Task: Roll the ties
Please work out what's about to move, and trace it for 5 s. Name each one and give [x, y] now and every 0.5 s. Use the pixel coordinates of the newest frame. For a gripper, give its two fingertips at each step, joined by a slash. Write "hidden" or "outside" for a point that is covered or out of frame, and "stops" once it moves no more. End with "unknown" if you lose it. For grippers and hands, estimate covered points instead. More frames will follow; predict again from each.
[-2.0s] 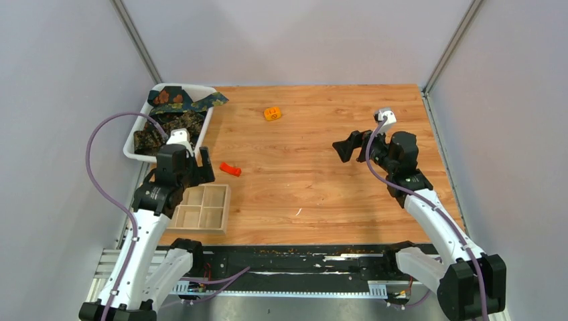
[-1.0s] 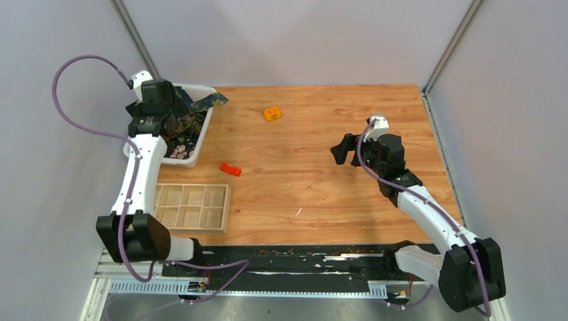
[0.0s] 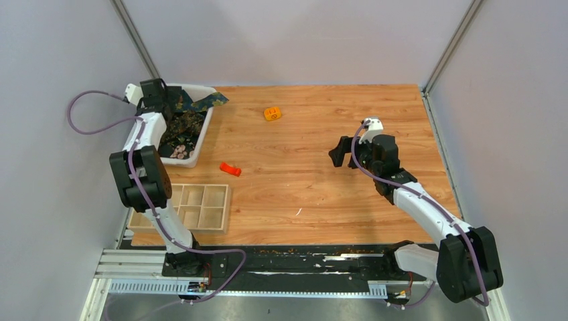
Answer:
navy tie with yellow flowers: [190, 106] [190, 106] [190, 107] [187, 109] [185, 111] [198, 85] [250, 85] [300, 134] [285, 162] [280, 167] [280, 167]
robot's left gripper: [165, 117]/[173, 99] [163, 116]/[167, 101] [163, 105]/[163, 105] [158, 95]/[158, 95] [157, 94]/[157, 94] [186, 41]/[186, 41] [251, 47]/[251, 47] [321, 94]/[321, 94] [278, 133]/[282, 127] [255, 134]/[269, 123] [246, 147]/[264, 144]
robot's right gripper: [330, 152]/[352, 150] [329, 153]/[351, 151] [328, 153]/[351, 151] [328, 152]/[350, 150] [328, 152]/[350, 150] [328, 152]/[350, 149] [331, 150]/[353, 147] [367, 139]/[394, 142] [352, 150]/[378, 153] [324, 178]/[348, 178] [318, 196]/[339, 198]

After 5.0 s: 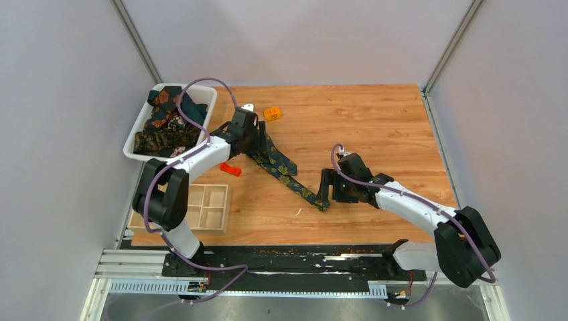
navy tie with yellow flowers: [280, 167] [280, 167] [282, 165] [297, 158] [319, 158] [310, 167] [300, 175] [296, 174] stops
robot's left gripper: [247, 148]/[265, 146] [256, 142]/[273, 144] [268, 143]/[269, 143] [318, 120]/[318, 120] [325, 124]/[333, 113] [307, 115]/[322, 108] [272, 161]/[292, 159] [257, 187]/[278, 186] [288, 212]/[309, 217] [316, 216]/[339, 223] [305, 227]/[310, 229]
robot's right gripper: [318, 197]/[338, 199] [322, 203]/[329, 204] [324, 207]/[326, 207] [321, 213]/[322, 213] [305, 227]/[322, 222] [313, 193]/[334, 186] [314, 167]/[338, 162] [300, 145]/[319, 139] [297, 125]/[313, 121] [312, 120]/[327, 119] [293, 127]/[307, 126]

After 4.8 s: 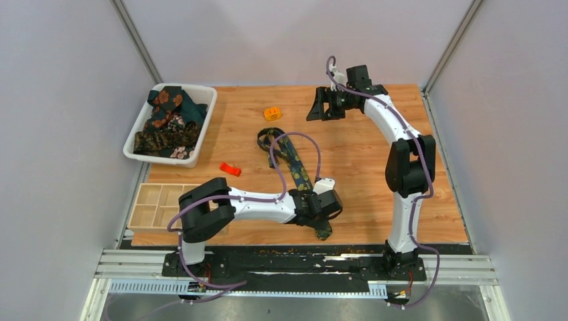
navy tie with yellow flowers: [296, 174] [290, 175] [288, 176] [288, 176] [288, 176] [288, 168] [314, 154] [326, 151] stops
robot's left gripper: [318, 223]/[324, 225] [295, 232]/[300, 234] [296, 234]/[302, 236] [296, 234]/[301, 236] [296, 233]/[301, 236] [295, 233]/[301, 235] [287, 225]/[292, 228] [279, 214]/[285, 218] [273, 211]/[288, 221] [275, 214]/[293, 223] [281, 223]/[295, 228]
robot's right gripper: [308, 119]/[322, 119] [260, 147]/[274, 145] [258, 153]/[274, 150] [259, 152]/[276, 147] [261, 151]/[267, 150] [265, 136]/[266, 136] [317, 91]/[317, 91] [338, 96]/[341, 100] [356, 98]/[364, 112] [331, 104]/[347, 111] [313, 138]/[325, 139]

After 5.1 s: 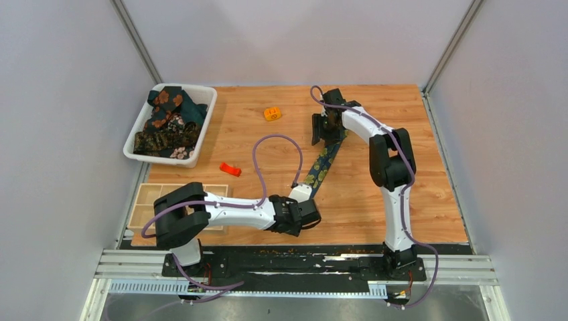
navy tie with yellow flowers: [328, 153] [340, 168] [344, 173] [344, 173] [344, 173] [345, 172] [348, 170] [352, 169] stops
robot's left gripper: [284, 223]/[294, 227] [262, 209]/[271, 213] [249, 202]/[270, 211] [247, 199]/[268, 208] [255, 192]/[272, 195] stops
robot's right gripper: [316, 143]/[327, 144] [341, 152]/[353, 155] [349, 152]/[367, 154] [360, 165]/[374, 165] [369, 165]/[375, 164] [376, 164]/[381, 164] [388, 151]/[394, 152] [402, 143]/[407, 144] [407, 128]/[418, 131] [378, 160]/[388, 163] [394, 145]/[403, 149]

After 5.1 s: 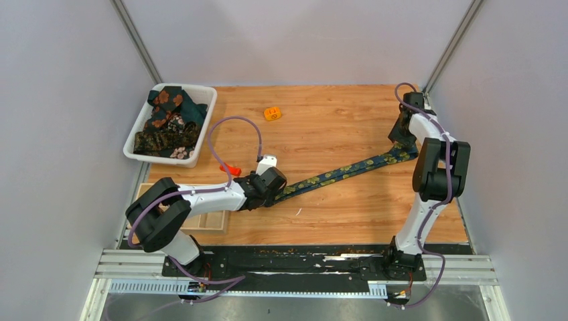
robot's left gripper: [258, 193]/[269, 195] [258, 193]/[269, 195] [258, 193]/[269, 194] [258, 193]/[269, 195] [259, 193]/[269, 194] [259, 192]/[269, 194] [250, 192]/[272, 195] [243, 203]/[265, 200] [254, 210]/[272, 204] [251, 216]/[267, 208] [262, 216]/[271, 206]
robot's right gripper: [396, 142]/[405, 147] [391, 147]/[404, 155] [396, 149]/[402, 156] [402, 152]/[403, 153] [417, 138]/[417, 139] [425, 118]/[433, 136] [397, 140]/[408, 154] [330, 167]/[338, 168] [303, 183]/[308, 182] [310, 186]/[313, 186] [313, 187]/[315, 187]

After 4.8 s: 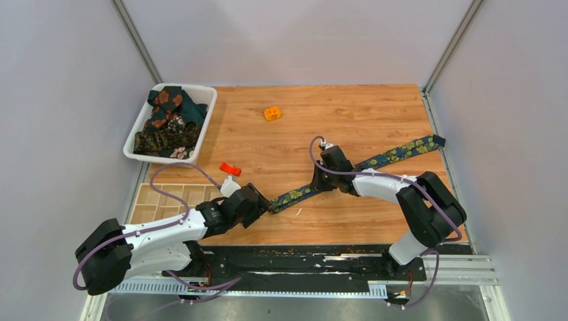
navy tie with yellow flowers: [361, 167] [362, 168] [362, 168] [362, 171] [362, 171] [362, 171] [363, 170] [360, 171] [351, 173] [345, 174] [342, 174]
robot's left gripper: [259, 214]/[271, 203] [268, 217]/[274, 205] [275, 211]/[276, 210] [259, 198]/[268, 193] [250, 206]/[264, 198] [261, 204]/[269, 194] [271, 202]/[275, 196] [268, 200]/[268, 199] [251, 194]/[251, 194] [245, 195]/[245, 195] [245, 195]/[245, 195]
robot's right gripper: [312, 186]/[314, 186] [315, 188]/[316, 188] [315, 188]/[316, 188] [317, 191]/[319, 191] [317, 192]/[320, 192] [317, 191]/[320, 191] [317, 191]/[319, 191] [315, 192]/[318, 192] [280, 192]/[282, 191] [258, 195]/[258, 194] [256, 200]/[256, 200]

